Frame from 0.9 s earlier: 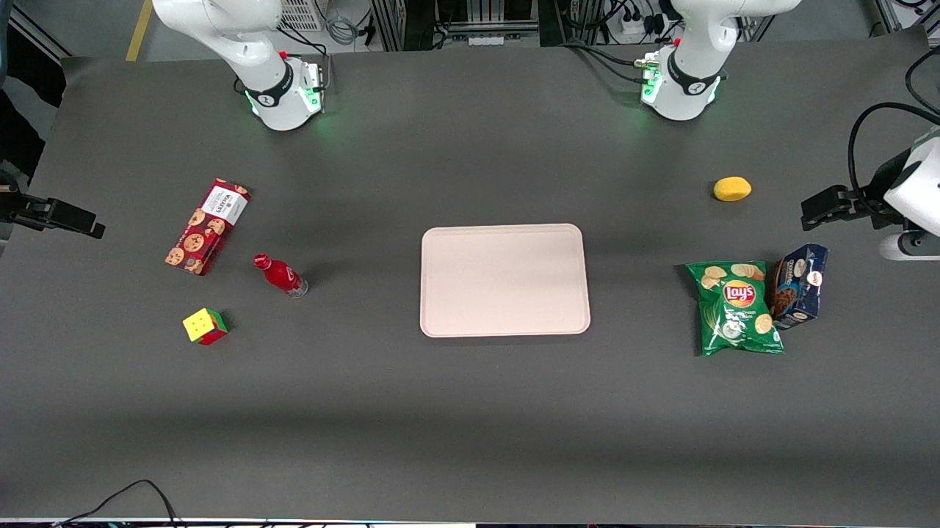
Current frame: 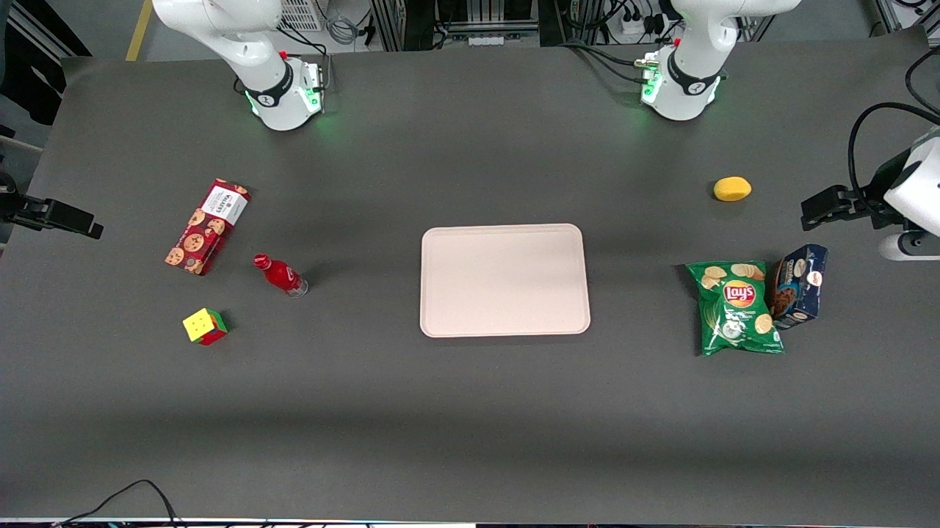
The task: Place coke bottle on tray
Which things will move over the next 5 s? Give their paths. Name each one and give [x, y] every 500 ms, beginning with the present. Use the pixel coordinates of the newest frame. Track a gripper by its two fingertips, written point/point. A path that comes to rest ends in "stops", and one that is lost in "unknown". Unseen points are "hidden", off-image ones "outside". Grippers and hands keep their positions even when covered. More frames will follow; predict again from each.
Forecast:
red coke bottle: [282, 276] [282, 276] [282, 276] [282, 276] [282, 276] [282, 276] [282, 276] [282, 276] [282, 276] [281, 273] [259, 269]
gripper: [47, 227]/[100, 235] [73, 226]/[127, 230] [135, 222]/[192, 216] [182, 245]/[233, 239] [224, 268]/[268, 263] [239, 269]/[281, 264] [244, 272]/[285, 266] [249, 278]/[290, 273] [262, 280]/[286, 276] [265, 276]/[283, 273] [237, 271]/[258, 266]

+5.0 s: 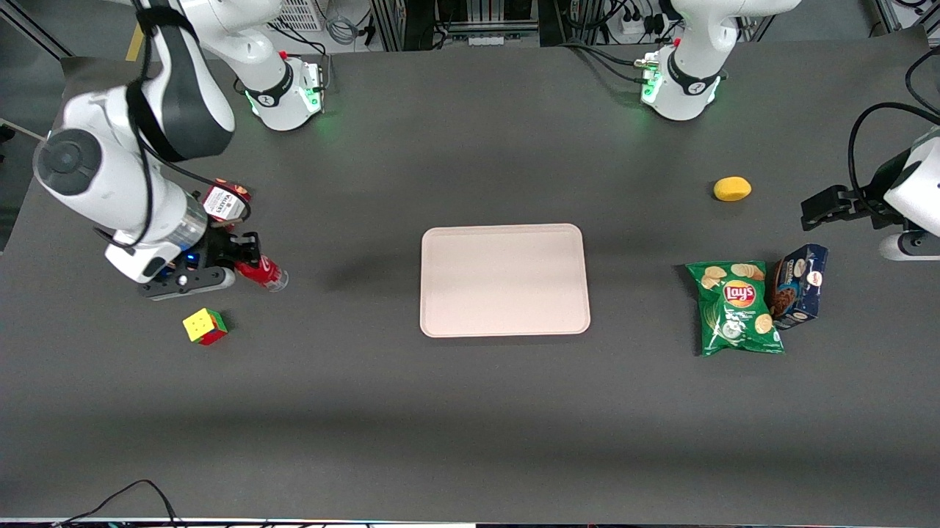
red coke bottle: [257, 268] [282, 255] [362, 232] hidden [433, 268] [441, 274] stops
gripper: [234, 269]/[256, 265] [242, 256]/[265, 251] [342, 219]/[365, 217] [408, 238]/[430, 236] [422, 265]/[442, 265] [433, 274]/[452, 274] [434, 276]/[454, 276] [425, 276]/[463, 275] [424, 278]/[467, 276] [339, 254]/[391, 242] [227, 220]/[280, 216]

